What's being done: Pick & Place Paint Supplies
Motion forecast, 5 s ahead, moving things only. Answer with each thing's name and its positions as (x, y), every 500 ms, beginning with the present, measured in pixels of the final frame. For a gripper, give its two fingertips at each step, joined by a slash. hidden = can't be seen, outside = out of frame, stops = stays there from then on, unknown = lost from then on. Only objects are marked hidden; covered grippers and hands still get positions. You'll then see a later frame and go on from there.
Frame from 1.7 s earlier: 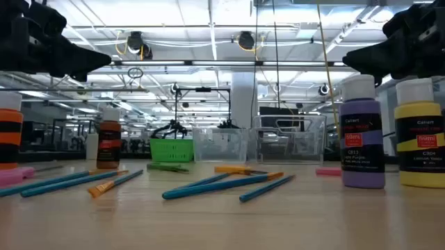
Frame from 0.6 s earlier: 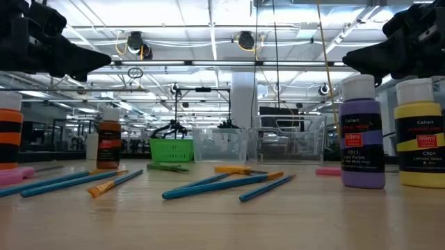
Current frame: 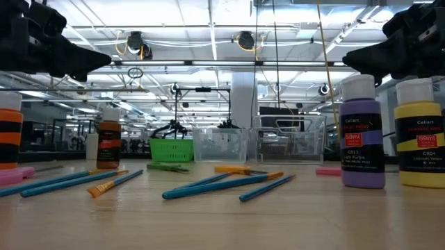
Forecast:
robot's left gripper: (111, 59)/(110, 58) (111, 59)/(110, 58) (111, 59)/(110, 58) (111, 59)/(110, 58) (111, 59)/(110, 58) (111, 59)/(110, 58) (112, 45)/(110, 42) (112, 45)/(110, 42) (117, 63)/(115, 55) (128, 60)/(125, 44) (129, 88)/(124, 79)

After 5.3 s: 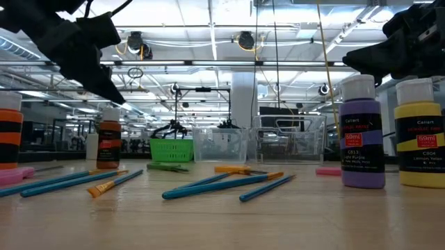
brown paint bottle: (109, 138) (109, 138) (117, 133) (150, 105) (170, 93) (183, 128) (188, 142) stops
robot's left gripper: (126, 102)/(120, 96) (118, 118)/(115, 115) (120, 120)/(120, 118) (154, 82)/(159, 79) (172, 83)/(178, 81) (181, 118)/(187, 117) (187, 132)/(193, 132) (186, 132)/(194, 132) (184, 94)/(195, 92) (127, 75)/(131, 53) (55, 82)/(65, 67)

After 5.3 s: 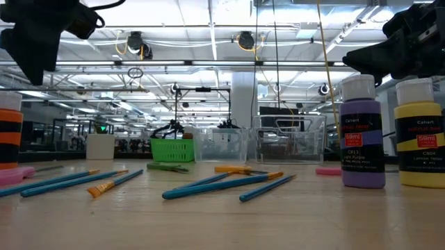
orange paint bottle: (5, 135) (5, 135) (4, 135) (3, 135) (2, 135) (2, 135) (2, 135) (20, 133) (71, 130) (128, 127) (173, 127)
robot's left gripper: (35, 85)/(47, 72) (3, 96)/(16, 91) (2, 100)/(12, 100) outside/(5, 99) outside outside/(4, 99) outside (5, 106)/(8, 105) (119, 65)/(122, 61) (165, 84)/(169, 83) (168, 120)/(172, 120)

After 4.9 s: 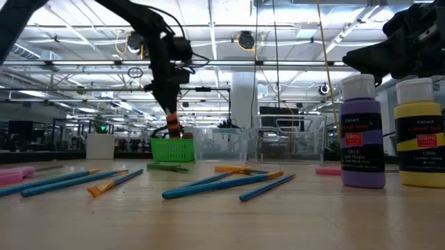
orange paint bottle: (173, 125) (171, 137) (169, 142) stops
robot's left gripper: (169, 115)/(172, 115) (167, 131)/(170, 132) (169, 126)/(177, 128) (172, 92)/(184, 89) (193, 55)/(201, 37) (181, 45)/(184, 19) (175, 62)/(181, 38) stops
robot's right gripper: (348, 70)/(345, 73) (348, 70)/(345, 73) (348, 70)/(345, 73) (348, 70)/(345, 73) (348, 70)/(345, 73) (348, 68)/(345, 71) (343, 40)/(341, 44) (344, 42)/(342, 47) (369, 29)/(349, 46) (436, 110)/(397, 125) (444, 137)/(403, 142)

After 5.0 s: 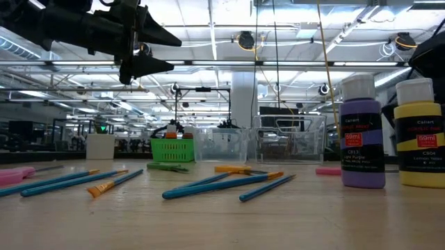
yellow paint bottle: (420, 134) (420, 134) (416, 134) (412, 133) (407, 133) (360, 121) (312, 109) (283, 103) (284, 105) (277, 94) (249, 99)
robot's left gripper: (175, 65)/(181, 41) (175, 65)/(181, 41) (176, 64)/(181, 40) (175, 66)/(181, 43) (175, 67)/(181, 44) (180, 57)/(186, 31) (224, 51)/(238, 32) (280, 74)/(296, 57) (280, 87)/(295, 74) (278, 76)/(284, 71) (228, 51)/(233, 49)
robot's right gripper: (444, 137)/(403, 142) outside/(409, 161) outside/(399, 166) (444, 168)/(392, 167) (420, 161)/(401, 161) (349, 114)/(344, 116) (303, 117)/(302, 119) (290, 122)/(289, 124) (290, 122)/(289, 124) (288, 118)/(287, 121) (294, 117)/(290, 122)

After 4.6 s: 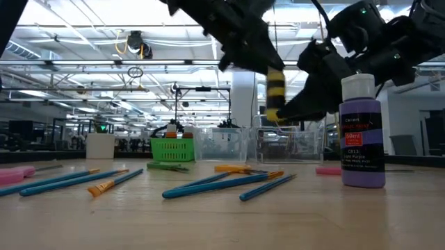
yellow paint bottle: (275, 92) (243, 101) (210, 111) (178, 120) (180, 128) (183, 135) (184, 140) stops
robot's left gripper: (273, 69)/(278, 64) (216, 53)/(221, 51) (180, 93)/(185, 92) (178, 106)/(184, 105) (183, 124)/(189, 124) (184, 129)/(190, 128) (180, 127)/(195, 125) (184, 97)/(197, 90) (188, 87)/(200, 77) (194, 78)/(206, 65) (198, 74)/(209, 59)
robot's right gripper: (287, 115)/(286, 119) (295, 119)/(291, 124) (295, 119)/(291, 124) (293, 117)/(289, 122) (292, 116)/(288, 121) (292, 115)/(288, 120) (292, 115)/(288, 120) (303, 121)/(295, 124) (372, 135)/(345, 137) (407, 152)/(352, 155) (383, 175)/(346, 170)

